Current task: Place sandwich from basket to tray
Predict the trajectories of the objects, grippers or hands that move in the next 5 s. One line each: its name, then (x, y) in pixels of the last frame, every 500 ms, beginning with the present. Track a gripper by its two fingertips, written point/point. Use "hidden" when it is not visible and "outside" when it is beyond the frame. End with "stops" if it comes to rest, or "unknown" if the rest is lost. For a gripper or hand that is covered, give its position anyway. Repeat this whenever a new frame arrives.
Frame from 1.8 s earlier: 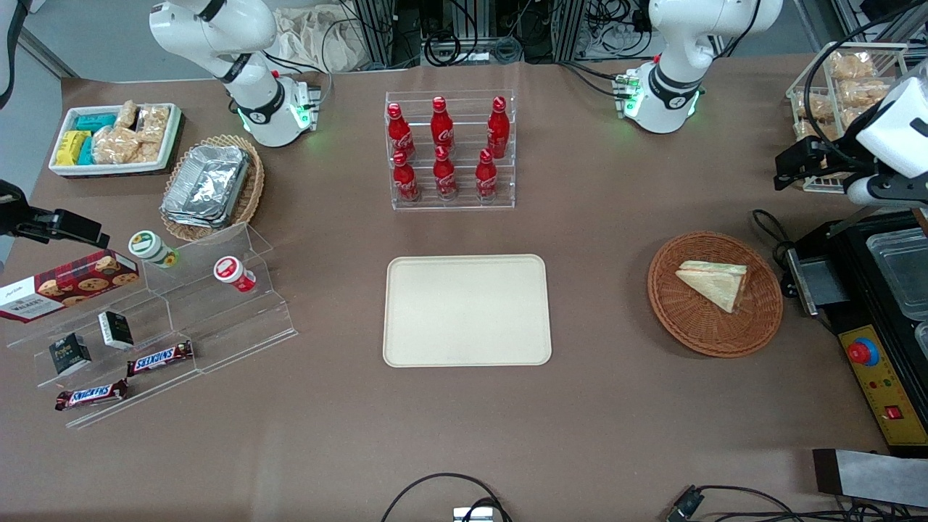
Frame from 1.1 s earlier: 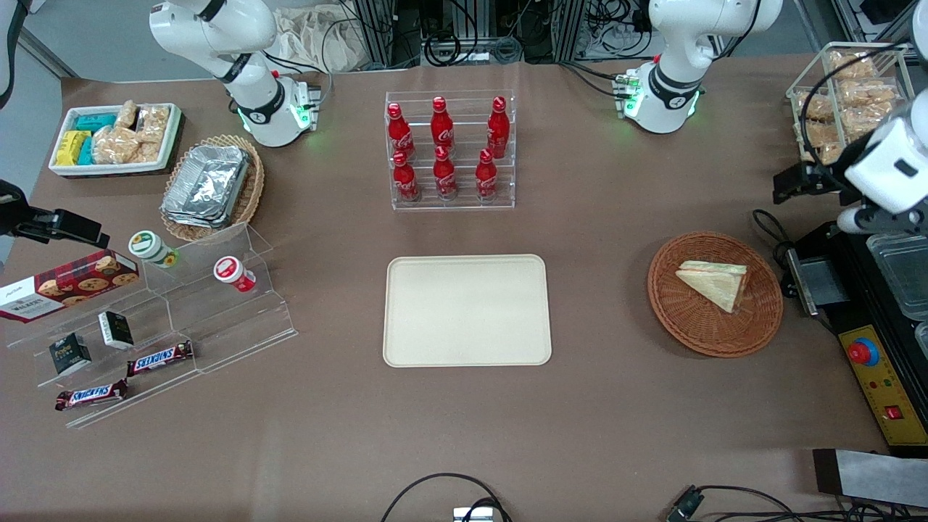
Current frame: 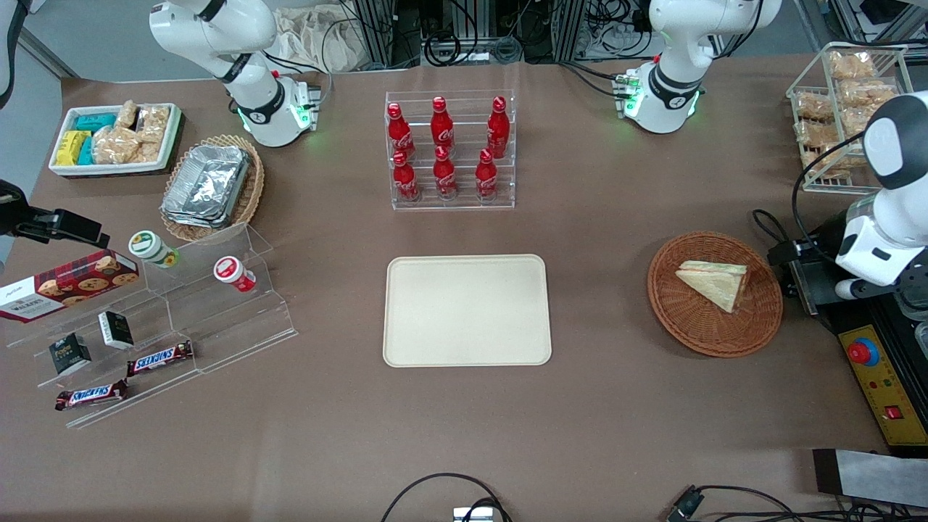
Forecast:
triangular sandwich: (713, 283) (713, 283) (713, 283) (713, 283) (711, 283) (709, 283) (706, 283) (702, 277) (675, 272) (625, 268) (584, 281)
gripper: (771, 261)/(818, 249) (751, 274)/(786, 255) (742, 280)/(771, 259) (731, 284)/(756, 261) (724, 290)/(748, 267) (720, 287)/(730, 277) (717, 286)/(724, 281) (717, 277)/(728, 273) (682, 269)/(695, 269) (623, 256)/(639, 259) (576, 266)/(591, 268)

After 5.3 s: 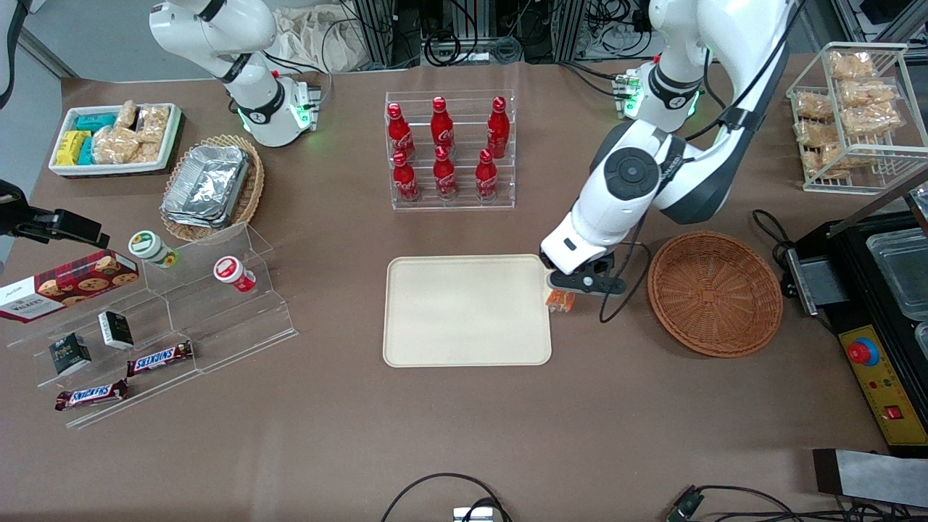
triangular sandwich: (561, 289) (537, 291) (525, 293) (516, 294) (516, 293) (516, 293) (516, 293) hidden (516, 293) stops
gripper: (558, 274)/(572, 276) (532, 279)/(545, 280) (515, 291)/(527, 292) (510, 294)/(522, 295) (510, 294)/(522, 295) (504, 294)/(529, 295) (505, 298)/(545, 297) (519, 311)/(562, 305) (548, 317)/(594, 305) (577, 320)/(624, 305) (641, 304)/(695, 294)

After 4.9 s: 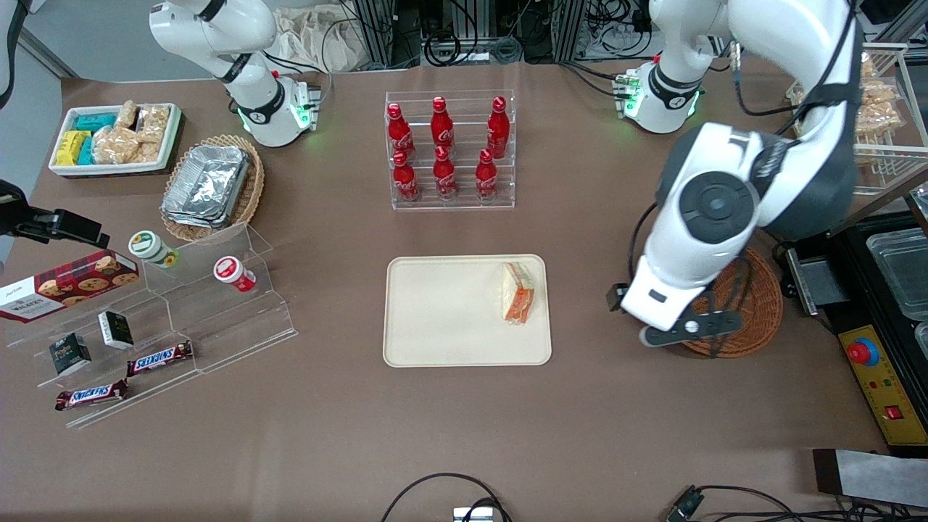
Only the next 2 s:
gripper: (627, 308)/(679, 298) (687, 283)/(746, 279) (758, 240)/(820, 240) (782, 208)/(847, 210) (788, 197)/(855, 199)

